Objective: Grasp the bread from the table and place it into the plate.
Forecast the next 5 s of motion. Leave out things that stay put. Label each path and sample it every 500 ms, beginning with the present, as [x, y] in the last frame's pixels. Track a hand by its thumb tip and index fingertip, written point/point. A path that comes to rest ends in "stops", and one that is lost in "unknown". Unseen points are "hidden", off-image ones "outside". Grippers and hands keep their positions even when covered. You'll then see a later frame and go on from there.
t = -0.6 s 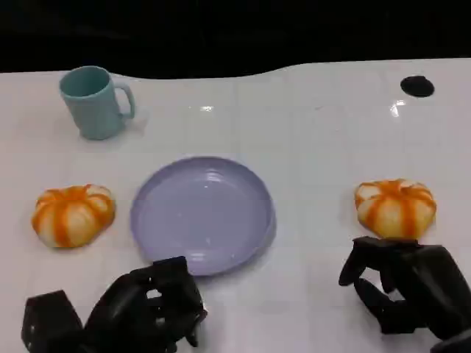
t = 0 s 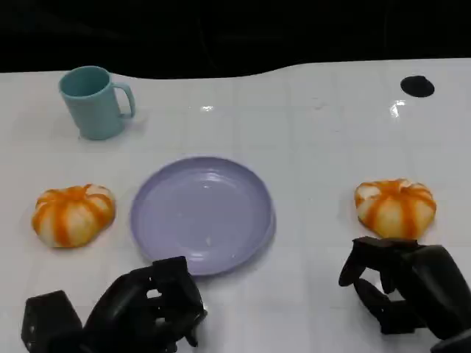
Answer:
orange striped bread roll: [395, 210] [395, 210] [395, 210] [395, 210] [396, 210] [395, 210] [392, 209] [390, 208] [357, 205] [304, 200] [251, 195]
right black robot hand: [358, 282]/[343, 283] [360, 266]/[345, 254] [363, 250]/[347, 224] [373, 242]/[360, 186] [382, 240]/[368, 168] [384, 238]/[368, 172] [382, 237]/[368, 184] [379, 236]/[367, 195] [348, 234]/[336, 199] [298, 230]/[284, 196] [248, 226]/[233, 194]

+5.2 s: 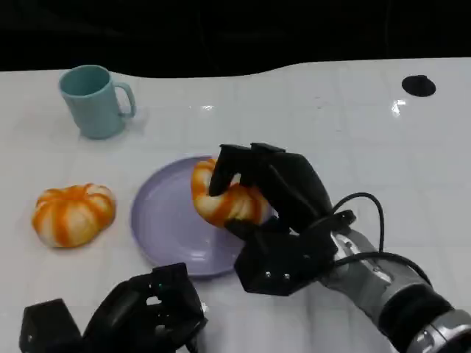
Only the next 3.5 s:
orange striped bread roll: [230, 193] [217, 190] [216, 202] [216, 214] [216, 219] stops
right black robot hand: [227, 224]/[213, 193] [212, 213]/[190, 157] [245, 224]/[223, 165] [279, 236]/[257, 174] [327, 242]/[307, 213] [359, 256]/[342, 252] [366, 275]/[350, 275] [361, 288]/[346, 288]

